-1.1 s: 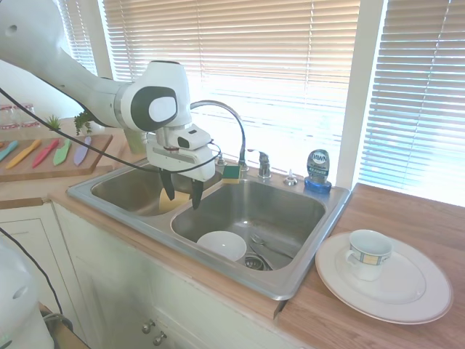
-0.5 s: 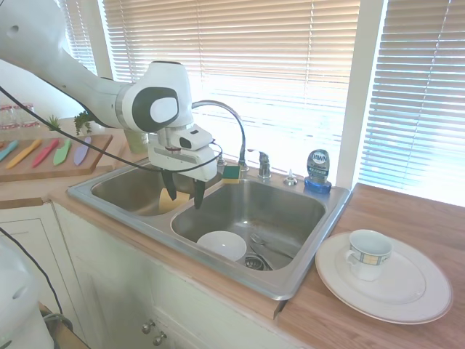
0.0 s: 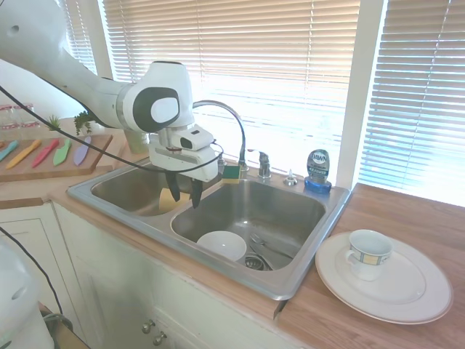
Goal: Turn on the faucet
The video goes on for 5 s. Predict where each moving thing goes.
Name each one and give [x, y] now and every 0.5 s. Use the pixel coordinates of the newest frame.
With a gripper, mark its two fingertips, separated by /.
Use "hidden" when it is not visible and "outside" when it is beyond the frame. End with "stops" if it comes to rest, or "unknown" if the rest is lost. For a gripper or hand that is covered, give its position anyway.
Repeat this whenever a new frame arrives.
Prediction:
gripper: [199, 208]/[179, 200] [195, 207]/[184, 202] [193, 204]/[192, 203] [222, 191]/[222, 191] [244, 174]/[244, 174] [251, 168]/[251, 168] [256, 160]/[256, 160] [257, 150]/[257, 150] [257, 144]/[257, 144] [255, 145]/[255, 145] [240, 175]/[240, 175]

